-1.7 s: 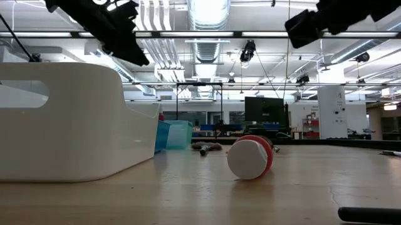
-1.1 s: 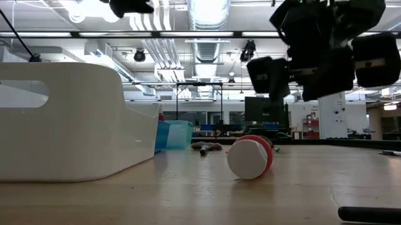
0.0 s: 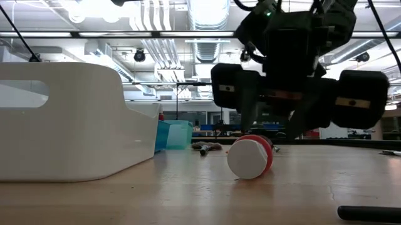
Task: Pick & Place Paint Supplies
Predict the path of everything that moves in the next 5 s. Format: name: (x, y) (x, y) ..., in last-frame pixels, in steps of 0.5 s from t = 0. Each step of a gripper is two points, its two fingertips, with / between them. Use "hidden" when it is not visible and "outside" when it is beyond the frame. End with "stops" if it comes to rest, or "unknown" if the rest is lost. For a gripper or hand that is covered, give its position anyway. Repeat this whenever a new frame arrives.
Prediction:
red paint bottle with white cap: (251, 157) (252, 156) (265, 146) (255, 39) (241, 19) (240, 19) (239, 15) (237, 11) (237, 12) (238, 12) (185, 36)
robot's left gripper: outside outside outside outside (202, 3)/(205, 9) (217, 3)/(220, 9) (219, 1)/(223, 3) outside outside (221, 2)/(224, 1) (177, 19)/(177, 19)
robot's right gripper: (278, 139)/(239, 131) (282, 172)/(243, 163) (284, 162)/(262, 158) (265, 47)/(248, 45) (251, 31)/(242, 29) (250, 31)/(241, 29) (247, 26)/(238, 24) (245, 23)/(237, 21) (245, 24)/(237, 22) (244, 19)/(234, 19) (257, 15)/(240, 18)

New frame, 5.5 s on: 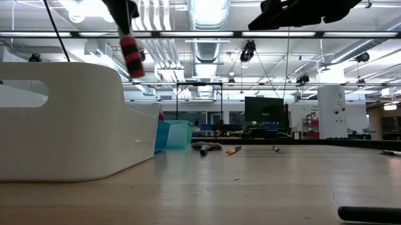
red paint bottle with white cap: (130, 52) (131, 86) (135, 107) (135, 116) hidden hidden hidden hidden hidden hidden hidden
robot's left gripper: (130, 37)/(128, 33) (132, 72)/(129, 69) (137, 89)/(134, 87) (138, 101)/(135, 99) (137, 108)/(133, 106) (139, 111)/(136, 109) (142, 111)/(137, 109) (141, 91)/(138, 90) (107, 92)/(111, 95) (78, 121)/(87, 125) (78, 132)/(89, 135)
robot's right gripper: (268, 25)/(249, 29) (275, 39)/(254, 43) (278, 42)/(256, 46) (278, 42)/(255, 46) (278, 42)/(256, 46) (277, 41)/(255, 45) (278, 42)/(256, 46) (278, 43)/(256, 47) (280, 42)/(257, 47) (282, 45)/(258, 50) (286, 52)/(261, 57)

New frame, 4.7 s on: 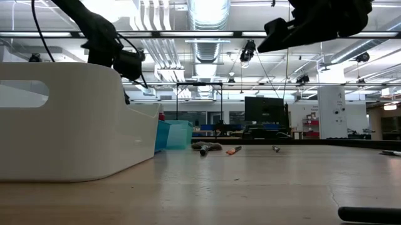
black paint bottle with white cap: hidden hidden hidden (113, 92) (118, 91) (131, 98) (133, 80) (145, 56) (175, 26) (189, 22) (200, 20)
teal translucent container: (174, 135) (174, 135) (168, 128) (167, 134) (167, 134) (174, 135) stops
robot's left gripper: (85, 123)/(95, 127) (79, 138)/(91, 141) (77, 141)/(87, 144) (86, 125)/(97, 125) (101, 118)/(111, 117) (118, 128)/(127, 126) (116, 100)/(124, 100) (147, 61)/(150, 54) (184, 32)/(185, 19) (206, 23)/(206, 8) (206, 22)/(206, 7)
robot's right gripper: (282, 45)/(259, 51) (286, 52)/(261, 57) (286, 52)/(261, 56) (285, 51)/(261, 56) (284, 48)/(260, 53) (285, 42)/(261, 49) (285, 41)/(262, 47) (264, 6)/(247, 9) outside (230, 0)/(212, 8) (220, 3)/(200, 11)

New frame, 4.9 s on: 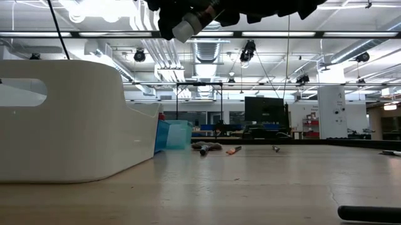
robot's left gripper: (206, 22)/(206, 7) (205, 22)/(205, 8) (205, 22)/(205, 7) (206, 21)/(205, 6) (193, 25)/(185, 3) (191, 6)/outside outside outside outside outside outside
robot's right gripper: (220, 5)/(200, 13) outside/(201, 6) outside/(204, 3) outside outside/(211, 2) outside outside outside outside outside outside

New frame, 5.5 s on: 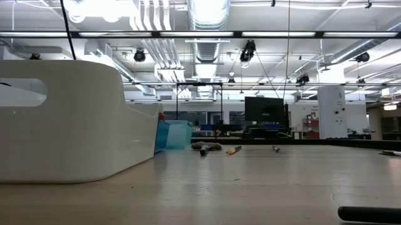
black paint bottle with white cap: hidden (200, 1) (151, 24) (141, 55) (142, 78) (144, 97) (146, 108) (148, 117) (149, 122) stops
robot's left gripper: outside outside (134, 4)/outside (132, 47)/(129, 41) (147, 64)/(144, 59) (145, 79)/(142, 75) (148, 93)/(145, 90) (149, 100)/(146, 97) (150, 108)/(147, 106) (153, 109)/(148, 105) (151, 77)/(146, 70)

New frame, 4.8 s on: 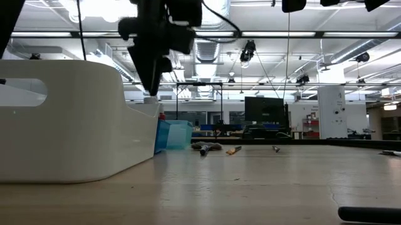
robot's left gripper: (152, 96)/(147, 91) (129, 44)/(123, 28) outside outside outside outside outside outside outside outside outside

